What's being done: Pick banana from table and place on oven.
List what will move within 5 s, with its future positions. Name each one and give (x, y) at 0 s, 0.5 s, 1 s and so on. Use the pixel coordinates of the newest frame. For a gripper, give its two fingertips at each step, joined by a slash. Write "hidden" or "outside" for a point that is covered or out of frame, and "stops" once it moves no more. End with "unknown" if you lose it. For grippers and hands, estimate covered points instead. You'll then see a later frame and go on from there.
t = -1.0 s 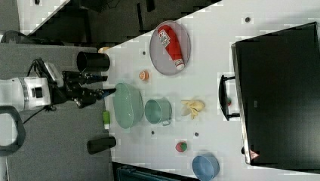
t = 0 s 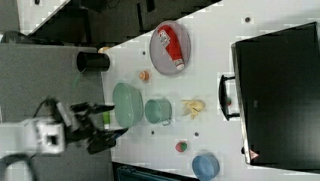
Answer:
peeled yellow toy banana: (193, 107) (193, 107) (193, 107) (193, 107) (193, 107) (169, 106) (139, 105) (132, 102) (185, 92) (232, 101) (267, 108)
black robot gripper: (114, 107)/(129, 129) (145, 104)/(157, 123) (173, 102)/(184, 118) (180, 102)/(191, 117) (187, 103)/(192, 110) (163, 102)/(167, 108) (132, 102)/(136, 107) (125, 98)/(128, 104) (175, 88)/(180, 95) (225, 99)/(232, 106) (249, 106)/(258, 114)

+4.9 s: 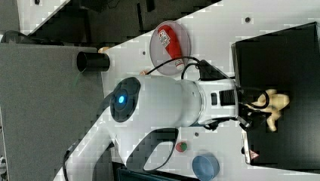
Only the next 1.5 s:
black robot gripper: (263, 107)/(271, 114) (204, 103)/(214, 115) (144, 98)/(156, 117) (111, 96)/(124, 118)

